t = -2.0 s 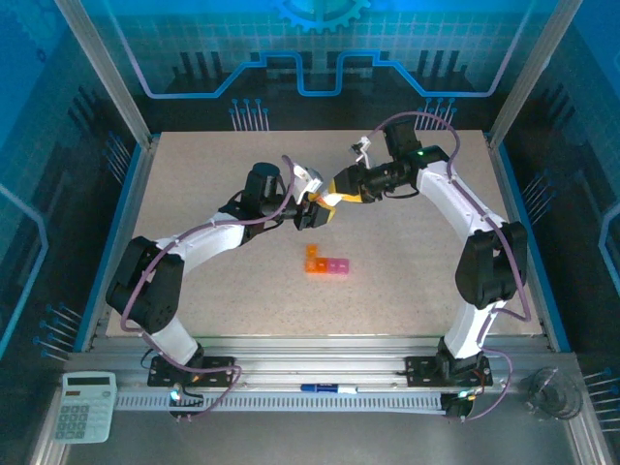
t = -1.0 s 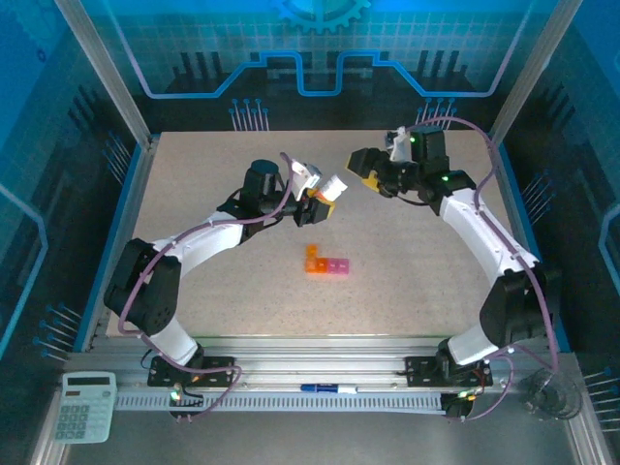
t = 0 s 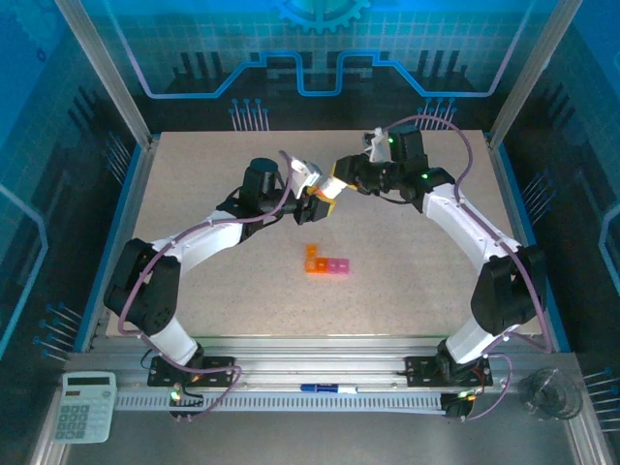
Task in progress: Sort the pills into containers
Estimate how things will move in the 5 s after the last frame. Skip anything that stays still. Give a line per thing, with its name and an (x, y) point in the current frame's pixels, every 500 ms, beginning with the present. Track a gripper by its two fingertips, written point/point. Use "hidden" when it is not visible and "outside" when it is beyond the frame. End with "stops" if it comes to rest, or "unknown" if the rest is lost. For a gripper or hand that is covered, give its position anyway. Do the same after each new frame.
robot's right gripper: (331, 173)/(339, 179) (328, 172)/(338, 173) (351, 153)/(364, 167) (338, 163)/(352, 177) (336, 169)/(344, 177) (337, 168)/(341, 172) (343, 160)/(351, 169) (343, 165)/(358, 178) (335, 173)/(345, 180) (337, 170)/(344, 173) (347, 158)/(357, 164)

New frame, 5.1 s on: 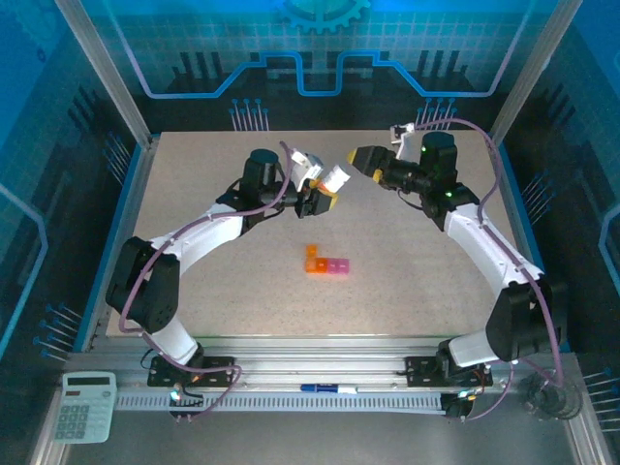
robot's right gripper: (349, 157)/(361, 166) (339, 167)/(355, 179) (340, 173)/(348, 179) (339, 173)/(347, 172) (350, 161)/(365, 169) (340, 168)/(355, 179) (341, 175)/(348, 181) (341, 175)/(350, 177) (348, 164)/(362, 175) (339, 169)/(353, 180) (339, 174)/(346, 179)

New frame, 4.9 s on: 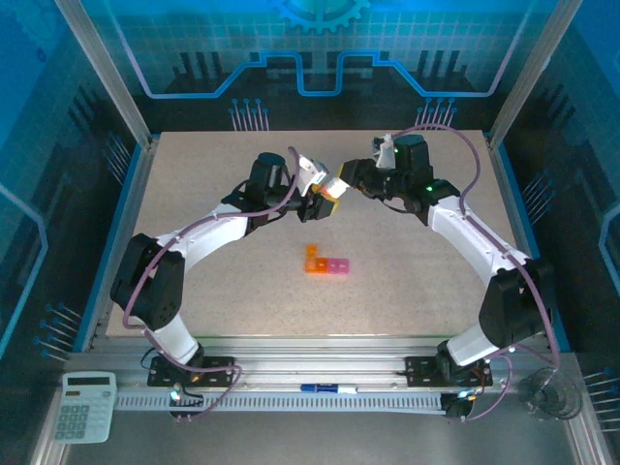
white pill bottle with orange label: (332, 190) (336, 186) (326, 188) (320, 191) (317, 189) (311, 190) (300, 194) (296, 193) stops
white bottle cap: (344, 180) (365, 161) hidden hidden (378, 232) (378, 232) (378, 232) (378, 232) (378, 232) hidden hidden
orange and pink pill organizer: (326, 264) (326, 264) (326, 264) (326, 264) (326, 264) (326, 264) (326, 264) (326, 264) (326, 262) (331, 253) (331, 252)
robot's left gripper: (330, 193)/(337, 203) (334, 191)/(340, 200) (325, 194)/(332, 203) (317, 198)/(325, 206) (314, 195)/(323, 203) (310, 196)/(320, 204) (297, 200)/(307, 208) stops
robot's right gripper: (339, 174)/(346, 179) (360, 159)/(366, 161) (371, 186)/(381, 189) (375, 220)/(388, 224) (372, 227)/(392, 233) (349, 222)/(374, 220) (326, 273)/(349, 255) (325, 276)/(348, 256) (325, 272)/(348, 253) (328, 261)/(353, 245) (331, 265)/(355, 250)

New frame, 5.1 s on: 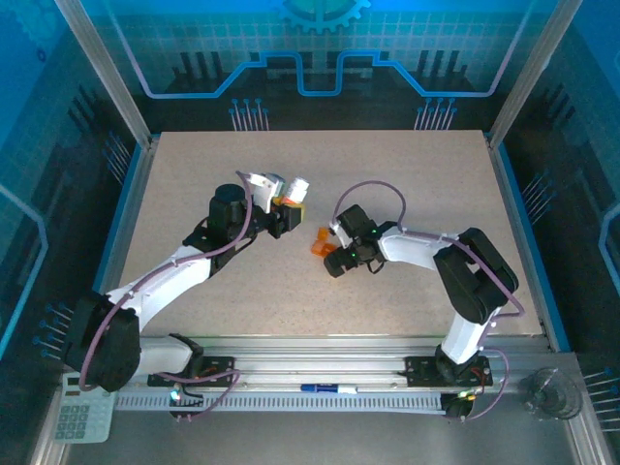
white pill bottle with orange label: (294, 195) (295, 197) (297, 210) (301, 228) (304, 240) (308, 244) stops
robot's left gripper: (292, 200)/(302, 207) (293, 203)/(303, 210) (293, 221)/(303, 228) (298, 237)/(307, 243) (299, 250)/(309, 257) (300, 254)/(310, 260) (299, 255)/(309, 262) stops
robot's right gripper: (333, 266)/(357, 251) (332, 254)/(359, 242) (339, 240)/(366, 237) (345, 243)/(375, 241) (347, 246)/(377, 244) (344, 253)/(374, 249) stops

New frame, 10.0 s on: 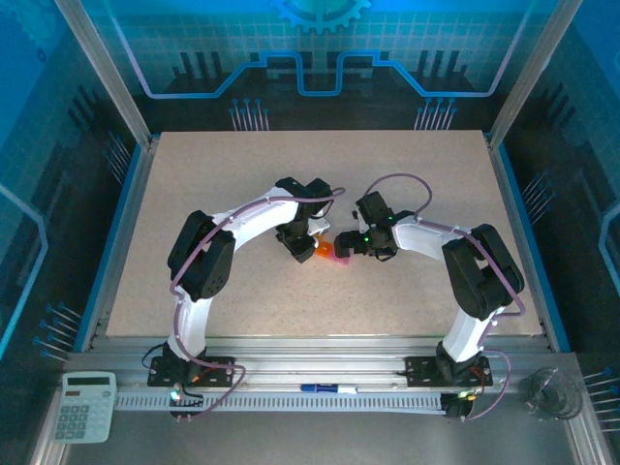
white pill bottle with orange label: (310, 240) (312, 241) (312, 242) (311, 242) (310, 242) (310, 243) (311, 242) (309, 238) (312, 217) (316, 193) (315, 180)
robot's left gripper: (290, 248)/(299, 258) (293, 248)/(302, 259) (293, 248)/(301, 258) (293, 249)/(302, 259) (292, 252)/(302, 262) (294, 253)/(305, 262) (299, 252)/(309, 260) (299, 246)/(309, 254) (305, 222)/(316, 231) (311, 195)/(322, 205) (312, 180)/(323, 191)
robot's right gripper: (341, 251)/(371, 249) (341, 251)/(371, 249) (341, 251)/(371, 249) (341, 251)/(371, 249) (341, 251)/(371, 249) (341, 251)/(371, 249) (340, 250)/(370, 249) (338, 243)/(368, 242) (362, 232)/(394, 234) (376, 223)/(408, 227) (374, 228)/(401, 229)

